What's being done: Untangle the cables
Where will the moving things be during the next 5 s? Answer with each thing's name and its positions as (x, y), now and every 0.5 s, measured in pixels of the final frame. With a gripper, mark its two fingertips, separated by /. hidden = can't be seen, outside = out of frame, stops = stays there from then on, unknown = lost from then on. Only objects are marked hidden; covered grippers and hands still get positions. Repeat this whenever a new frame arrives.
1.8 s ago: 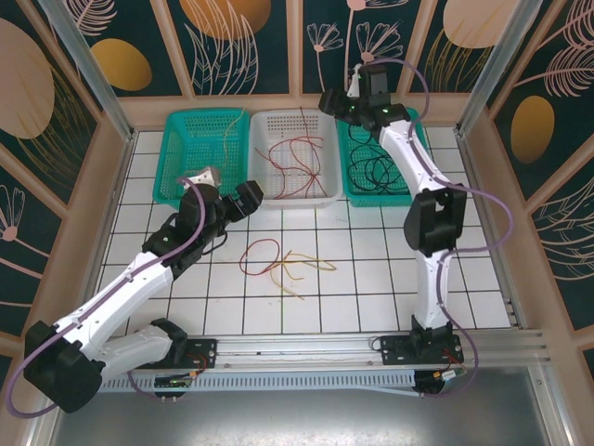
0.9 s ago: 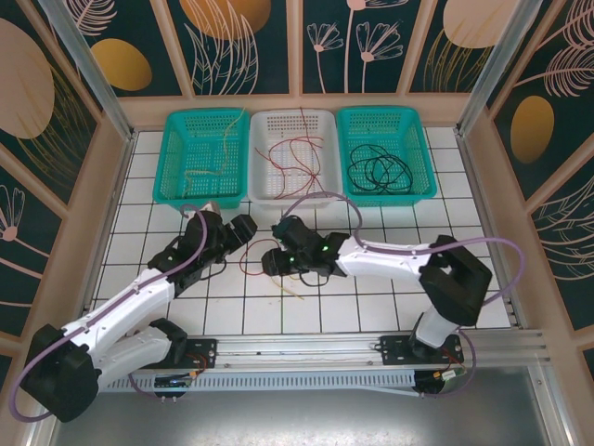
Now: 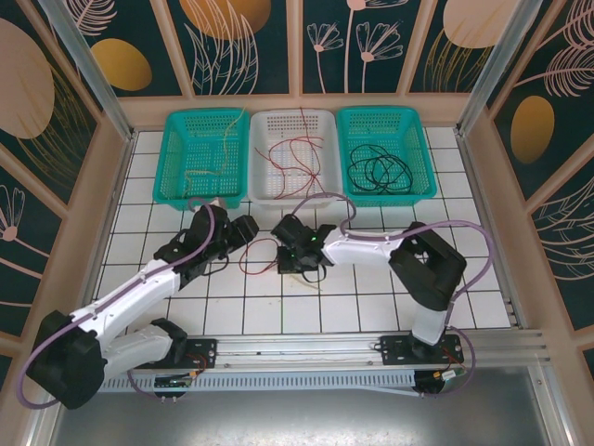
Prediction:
red cable: (263, 257) (263, 257) (263, 257) (263, 257) (263, 257) (275, 235) (291, 183) (290, 152) (295, 145) (299, 142) (301, 142)
yellow cable: (311, 264) (317, 262) (323, 260) (329, 257) stops
robot's left gripper: (238, 233)/(253, 224) (256, 258)/(269, 256) (260, 265)/(269, 265) (264, 263)/(274, 264) (267, 266)/(276, 267) (279, 256)/(279, 256) (292, 170)/(292, 169) (298, 129)/(298, 129) (305, 129)/(305, 129) (306, 127)/(307, 127) (308, 134)/(309, 134)
robot's right gripper: (286, 266)/(286, 266) (303, 255)/(313, 256) (308, 234)/(314, 235) (310, 229)/(316, 230) (309, 227)/(315, 228) (313, 218)/(319, 219) (312, 192)/(325, 194) (308, 172)/(325, 173) (313, 166)/(329, 169) (309, 170)/(322, 181) (305, 164)/(311, 175)

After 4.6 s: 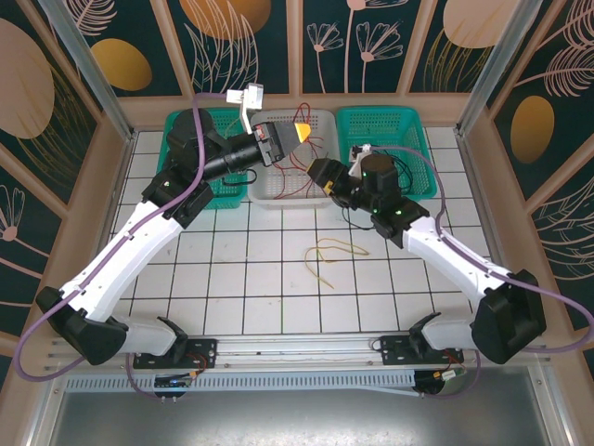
red cable: (300, 141) (301, 142) (302, 149) (302, 147) (302, 146) (303, 147) (304, 147) (302, 150) (291, 156) (288, 147) (287, 140)
robot's left gripper: (307, 127)/(307, 127) (308, 133)/(308, 133) (306, 137)/(306, 137) (285, 201)/(285, 202) (278, 223)/(288, 225) (262, 155)/(285, 157) (290, 175)/(300, 175) (288, 164)/(304, 167) (290, 156)/(296, 158) (294, 154)/(294, 154) (292, 136)/(292, 136)
robot's right gripper: (309, 169)/(320, 181) (303, 165)/(309, 175) (309, 167)/(310, 169) (333, 115)/(333, 116) (330, 95)/(330, 95) (316, 100)/(317, 101) (313, 102)/(313, 103) (305, 107)/(305, 107) (293, 116)/(294, 116) (295, 134)/(310, 135) (289, 183)/(303, 181)

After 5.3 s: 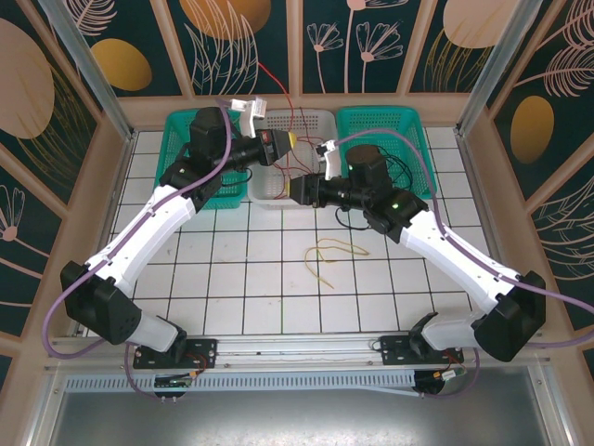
red cable: (288, 136) (291, 135) (283, 134) (283, 139) (291, 140) (283, 148) (278, 151) (275, 154) (272, 156) (274, 151) (283, 144)
robot's left gripper: (293, 136)/(293, 136) (292, 134)/(292, 134) (283, 124)/(283, 124) (279, 124)/(279, 124) (279, 128)/(279, 128) (264, 123)/(291, 115) (231, 146)/(262, 139) (214, 172)/(244, 163) (219, 205)/(241, 197) (220, 205)/(241, 196) (220, 200)/(240, 192)
robot's right gripper: (286, 186)/(295, 184) (300, 178)/(302, 179) (301, 187)/(309, 188) (310, 184)/(311, 184) (308, 179)/(308, 179) (292, 171)/(293, 171) (303, 170)/(307, 171) (283, 175)/(295, 177) (277, 165)/(288, 166) (284, 161)/(292, 162) (290, 157)/(290, 157)

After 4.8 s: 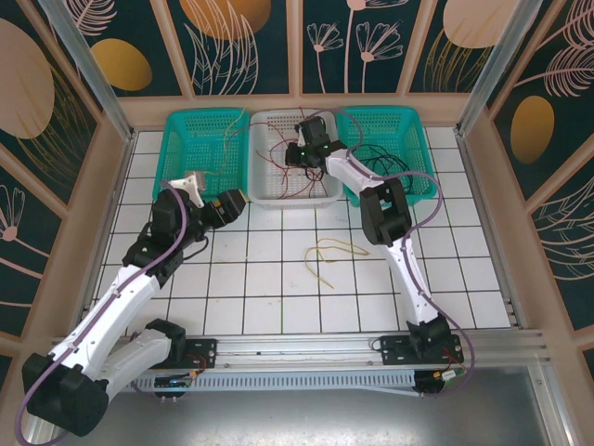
red cable: (278, 145) (290, 143) (298, 148) (301, 156) (301, 160) (303, 162) (303, 162) (303, 162) (298, 161) stops
robot's left gripper: (220, 203)/(241, 194) (220, 196)/(240, 188) (220, 193)/(240, 185) (219, 193)/(241, 183) (218, 189)/(240, 180) (225, 202)/(244, 192) (221, 204)/(242, 194) (222, 199)/(242, 188) (222, 199)/(243, 189) (219, 199)/(243, 187) (217, 195)/(242, 181)
robot's right gripper: (288, 158)/(288, 158) (302, 148)/(302, 148) (322, 164)/(322, 164) (305, 156)/(320, 160) (357, 180)/(375, 185) (432, 162)/(450, 175) (429, 164)/(446, 178) (419, 159)/(435, 171) (411, 158)/(427, 168) (422, 141)/(442, 152) (318, 240)/(337, 239)

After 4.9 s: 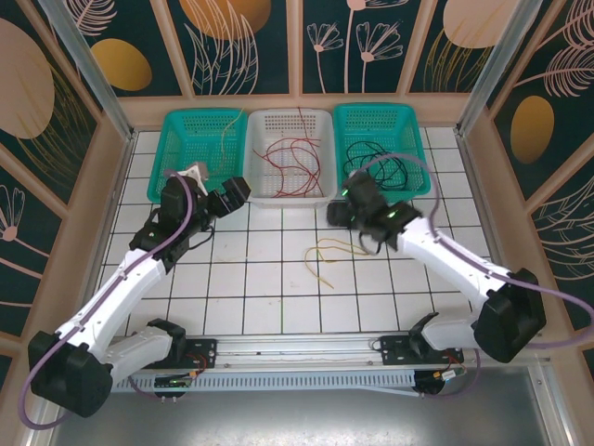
yellow cable: (329, 257) (329, 257) (316, 238) (306, 211) (294, 193) (285, 189) (279, 178) (266, 169) (268, 166) (285, 165) (305, 175)
robot's left gripper: (220, 197)/(244, 184) (212, 192)/(235, 178) (221, 196)/(241, 182) (236, 200)/(252, 188) (263, 203)/(270, 193) (278, 206)/(282, 199) (276, 192)/(276, 192) (218, 133)/(218, 133) (216, 136)/(216, 136) (233, 193)/(233, 193) (244, 231)/(244, 231)
robot's right gripper: (335, 211)/(356, 212) (307, 272)/(322, 270) (309, 265)/(309, 265) (301, 210)/(301, 210) (291, 199)/(291, 199) (286, 196)/(286, 196) (285, 196)/(285, 196) (287, 231)/(287, 231) (308, 242)/(308, 242) (362, 203)/(362, 203) (406, 154)/(406, 154)

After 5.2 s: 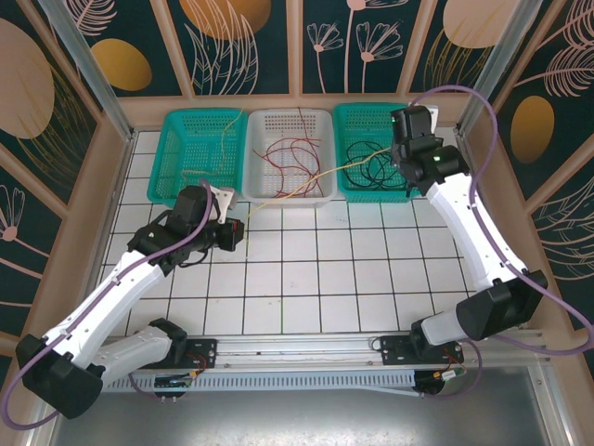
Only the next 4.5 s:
yellow cable: (314, 182) (309, 135) (291, 141) (277, 153) (272, 158) (270, 166) (273, 172) (277, 177) (243, 148) (200, 110)
robot's left gripper: (241, 228)/(241, 228) (205, 183)/(240, 188) (208, 149)/(244, 166) (232, 150)/(257, 168) (223, 148)/(241, 158) (241, 163)/(241, 163) (266, 204)/(266, 204) (249, 186)/(249, 186) (220, 156)/(220, 156) (175, 96)/(175, 96)
robot's right gripper: (418, 146)/(418, 146) (379, 144)/(379, 144) (357, 143)/(357, 143) (346, 138)/(346, 138) (340, 141)/(340, 141) (347, 138)/(347, 138) (353, 134)/(353, 134) (364, 145)/(380, 140) (387, 137)/(404, 137) (313, 187)/(326, 185)

